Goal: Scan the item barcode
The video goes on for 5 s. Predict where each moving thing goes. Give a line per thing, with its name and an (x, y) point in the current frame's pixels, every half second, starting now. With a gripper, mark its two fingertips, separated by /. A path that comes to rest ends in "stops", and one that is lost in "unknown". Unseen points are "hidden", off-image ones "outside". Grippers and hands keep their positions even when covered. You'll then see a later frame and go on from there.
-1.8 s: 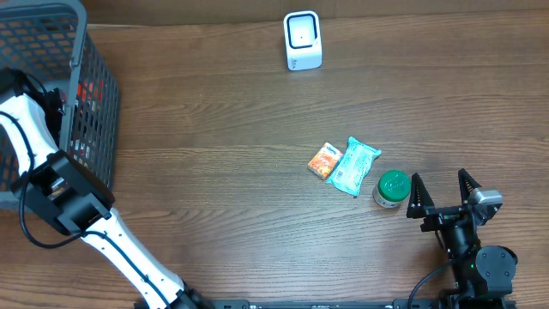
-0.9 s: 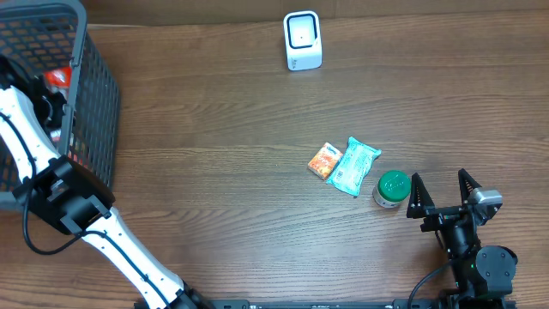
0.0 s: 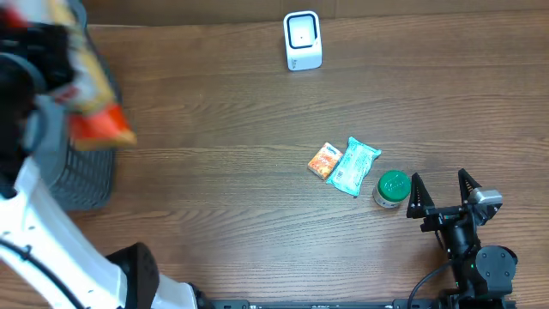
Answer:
long orange spaghetti packet: (65, 67) (200, 125) (263, 172) (269, 189) stops
robot's left gripper: (60, 40)/(68, 37) (221, 103)/(227, 103) (267, 174)/(272, 173) (252, 180)/(288, 176) (233, 135)/(277, 133) (180, 110)/(225, 108) (126, 121)/(171, 109) (133, 124)/(177, 110) stops

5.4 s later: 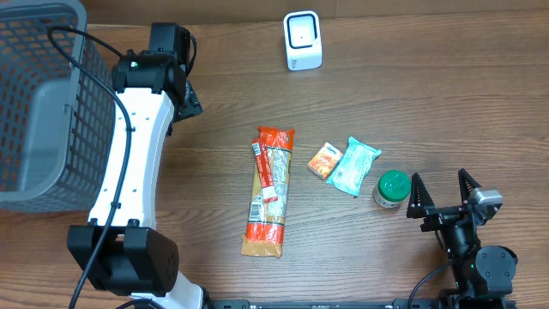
robot's right gripper: (417, 175)/(461, 171) (414, 176)/(455, 172) (408, 183)/(448, 176) (431, 148)/(476, 148) (412, 137)/(421, 138) (396, 150)/(412, 154) (364, 157)/(389, 157) (350, 157)/(377, 156) (343, 165)/(383, 165) (350, 167)/(378, 167) (349, 144)/(361, 145)

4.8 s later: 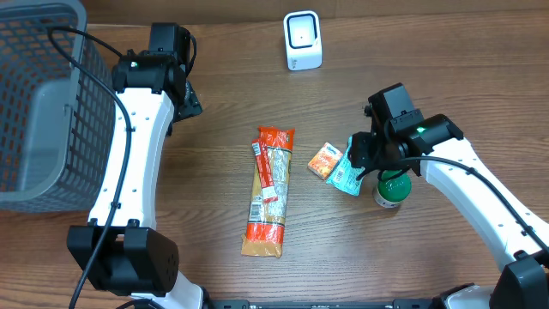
small orange tissue pack: (325, 160) (325, 160) (325, 160) (325, 160) hidden hidden hidden (320, 163) (310, 168) stops
robot's right gripper: (349, 155)/(369, 156) (349, 134)/(349, 134) (339, 158)/(339, 158) (343, 159)/(345, 160) (336, 164)/(338, 164) (316, 172)/(321, 172) (334, 149)/(339, 150) (335, 154)/(339, 155) (313, 168)/(321, 169) (299, 154)/(331, 162) (308, 173)/(321, 177)

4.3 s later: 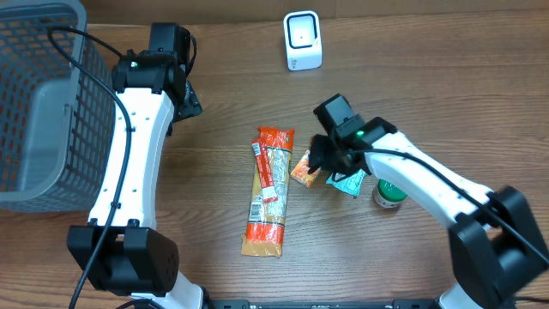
robot's right gripper: (309, 159)/(331, 163) (306, 166)/(319, 170) (308, 171)/(319, 175) (310, 173)/(321, 177) (310, 173)/(321, 177) (311, 175)/(322, 180) (312, 174)/(322, 179) (311, 172)/(321, 177) (308, 164)/(317, 167) (315, 162)/(324, 165) (313, 164)/(322, 168)

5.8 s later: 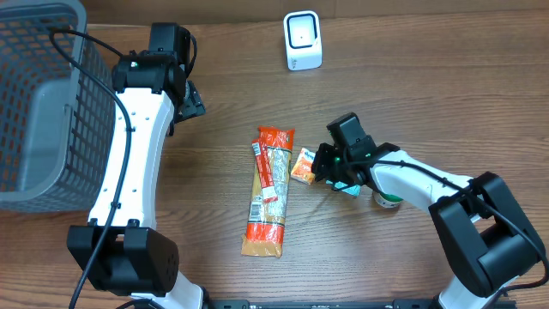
small orange tissue pack: (305, 166) (323, 142) (318, 144) (316, 147) hidden hidden hidden (324, 154) stops
robot's right gripper: (315, 169)/(315, 169) (330, 138)/(330, 138) (324, 139)/(324, 139) (321, 150)/(321, 150) (320, 155)/(320, 155) (313, 163)/(322, 154) (306, 163)/(329, 148) (322, 158)/(338, 153) (317, 156)/(332, 151) (318, 155)/(333, 150) (313, 158)/(329, 153)

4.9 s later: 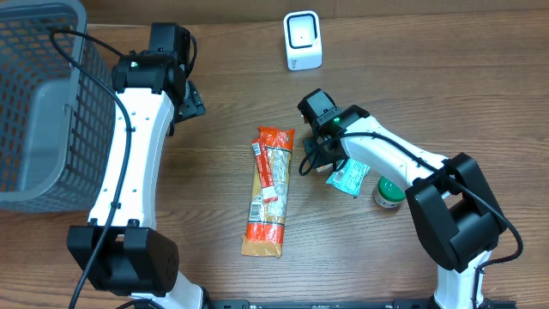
robot's right gripper: (314, 158)/(329, 153) (320, 140)/(338, 136) (320, 146)/(335, 144) (320, 154)/(334, 152) (320, 155)/(333, 153) (322, 159)/(334, 157) (325, 155)/(325, 155) (323, 156)/(323, 156) (325, 151)/(325, 151) (326, 154)/(326, 154) (325, 161)/(326, 160)

